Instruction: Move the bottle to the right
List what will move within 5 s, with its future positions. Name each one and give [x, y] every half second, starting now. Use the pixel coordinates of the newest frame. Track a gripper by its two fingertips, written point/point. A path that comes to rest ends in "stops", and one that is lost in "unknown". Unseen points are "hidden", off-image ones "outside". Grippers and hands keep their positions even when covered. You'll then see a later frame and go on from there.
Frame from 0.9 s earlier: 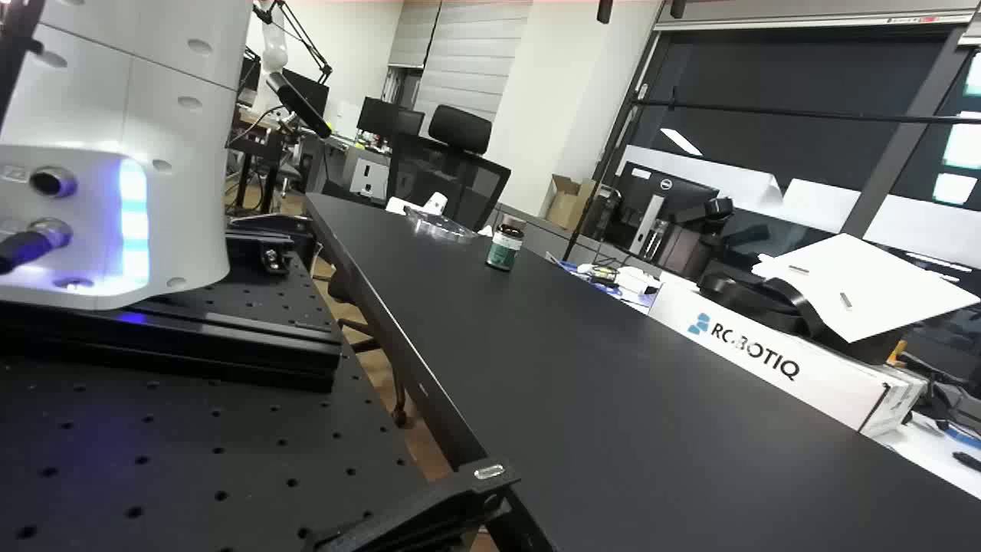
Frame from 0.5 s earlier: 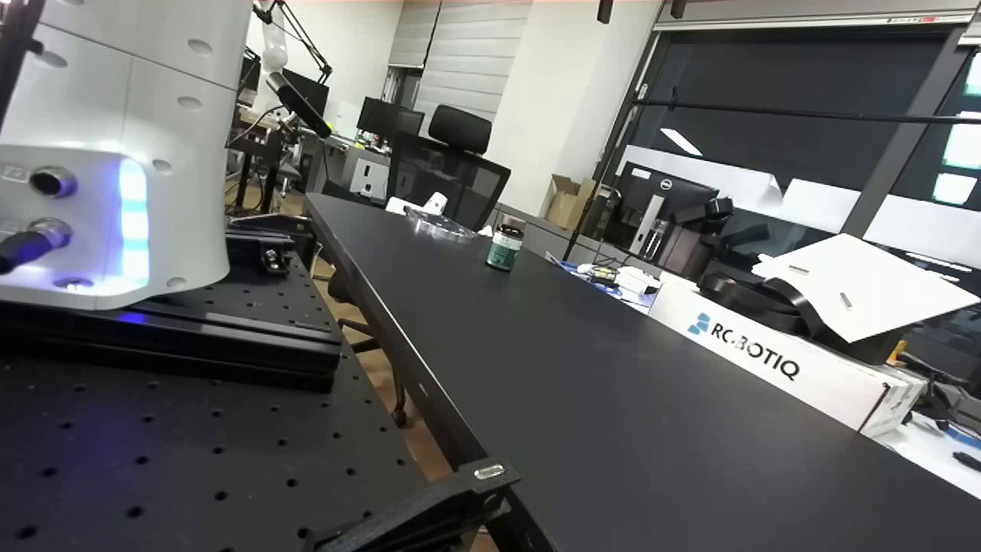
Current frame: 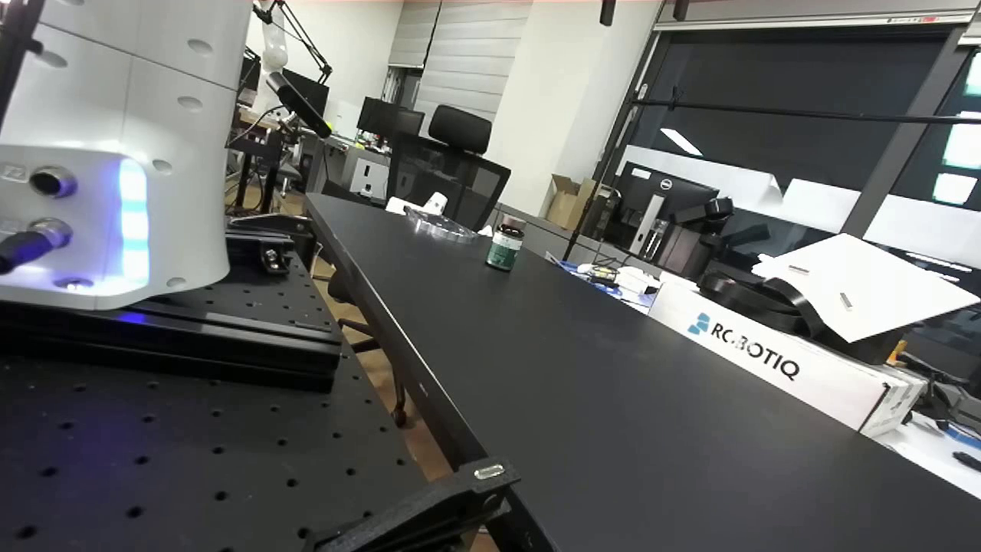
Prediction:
black two-finger gripper: [605, 25]/[679, 20] [603, 85]/[663, 85] [540, 116]/[585, 125] [528, 133]/[572, 144] [517, 150]/[558, 162] [504, 178]/[545, 192] [495, 202]/[535, 216] [493, 209]/[532, 224] [504, 216]/[532, 224] [500, 214]/[532, 224] [497, 212]/[532, 225]

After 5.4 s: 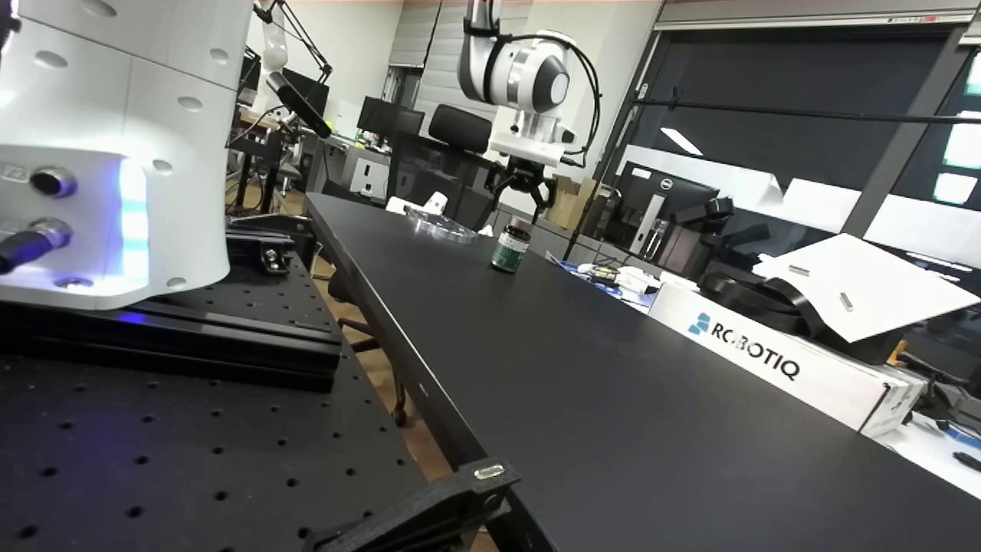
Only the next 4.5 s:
brown bottle with green label: [510, 247] [510, 247] [511, 243] [516, 220] [510, 178] [499, 195] [526, 245] [529, 269] [528, 286] [527, 290]
black two-finger gripper: [494, 210]/[532, 225] [500, 219]/[534, 230] [504, 220]/[533, 230] [508, 198]/[534, 206] [500, 155]/[529, 161] [490, 163]/[525, 174] [513, 213]/[552, 224] [517, 237]/[555, 248] [516, 253]/[555, 264] [529, 213]/[580, 227]

